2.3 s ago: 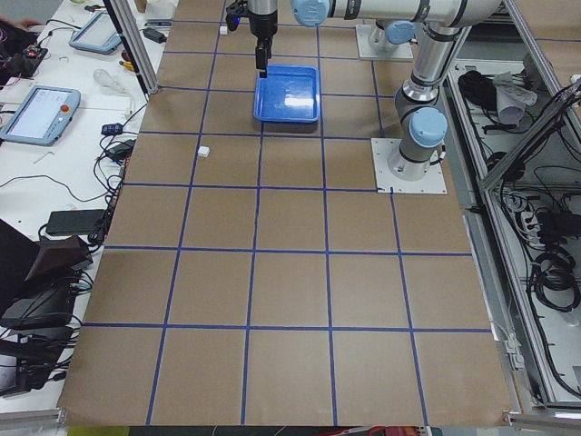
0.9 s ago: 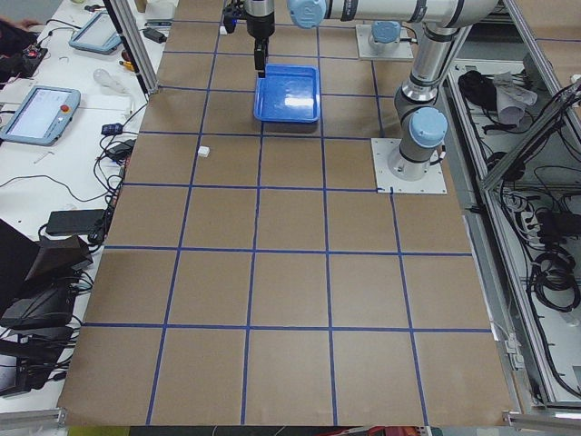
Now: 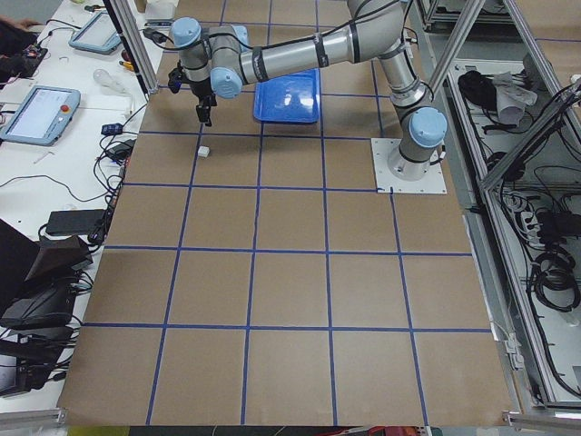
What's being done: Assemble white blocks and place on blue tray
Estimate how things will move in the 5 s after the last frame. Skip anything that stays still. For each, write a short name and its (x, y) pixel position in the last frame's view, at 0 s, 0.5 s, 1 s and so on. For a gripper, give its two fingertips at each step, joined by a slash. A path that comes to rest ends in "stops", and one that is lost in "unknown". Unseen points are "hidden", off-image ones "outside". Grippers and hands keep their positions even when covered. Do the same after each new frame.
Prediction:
white block: (203, 152) (203, 152) (203, 151) (204, 150) (215, 137) (234, 112) (251, 105) (269, 101) (287, 96) stops
robot's left gripper: (211, 125)/(215, 107) (200, 149)/(207, 131) (201, 158)/(207, 142) (204, 156)/(208, 148) (207, 150)/(209, 143) (231, 120)/(232, 113) (261, 96)/(262, 91) (277, 97)/(277, 91) (287, 98)/(286, 92) (291, 101)/(290, 94) (286, 101)/(285, 89)
robot's right gripper: outside outside outside (247, 3)/(230, 3) (238, 14)/(221, 15) (238, 21)/(221, 23) (239, 26)/(222, 28) (238, 29)/(222, 31) (237, 31)/(221, 32) (234, 33)/(223, 34) (231, 32)/(225, 33)

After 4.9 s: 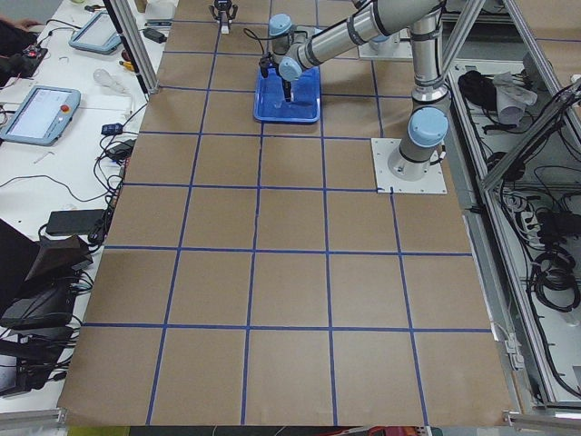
white block: (224, 29) (238, 29) (253, 28) hidden hidden hidden hidden hidden hidden hidden hidden
robot's left gripper: (289, 102)/(288, 91) (278, 101)/(275, 86) (283, 104)/(280, 92) (286, 99)/(286, 99) stops
robot's right gripper: (232, 33)/(225, 33) (234, 29)/(227, 30) (257, 35)/(250, 37) (284, 52)/(277, 54) (303, 75)/(295, 76) (302, 79)/(294, 80) (296, 83)/(289, 83) (295, 88)/(287, 88) (295, 90)/(288, 90) stops

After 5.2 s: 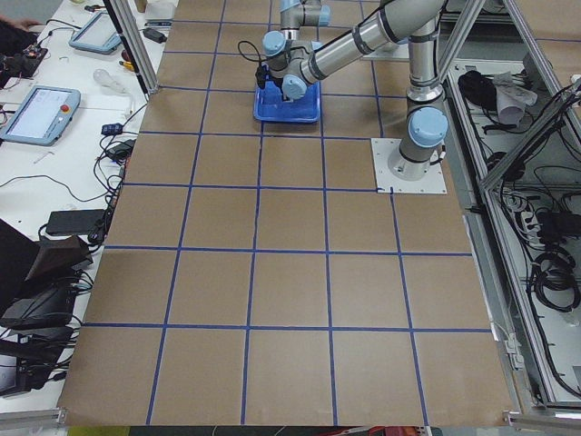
robot's left gripper: (288, 99)/(288, 99) (288, 99)/(288, 99) (288, 99)/(288, 99) (288, 99)/(288, 99) (287, 99)/(287, 99) (288, 102)/(288, 102) (288, 102)/(288, 102) (288, 102)/(288, 102) (286, 100)/(286, 100) (265, 90)/(265, 90) (246, 86)/(246, 81)
robot's right gripper: (297, 93)/(289, 93) (299, 93)/(287, 93) (302, 87)/(281, 87) (302, 68)/(282, 69) (299, 37)/(279, 39) (293, 0)/outside outside outside outside outside outside

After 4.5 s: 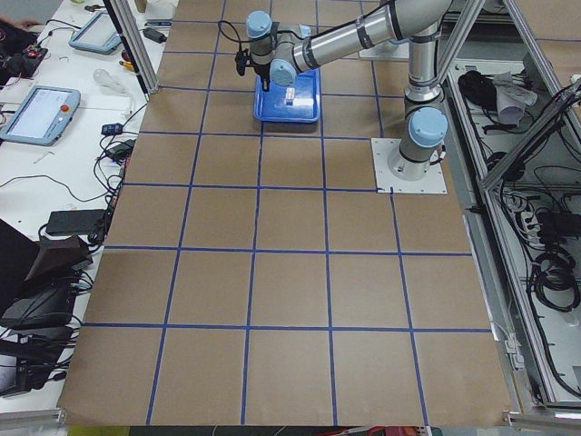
robot's left gripper: (267, 91)/(267, 91) (246, 86)/(247, 82) (251, 67)/(253, 50) (258, 64)/(260, 45) (262, 62)/(263, 43) stops

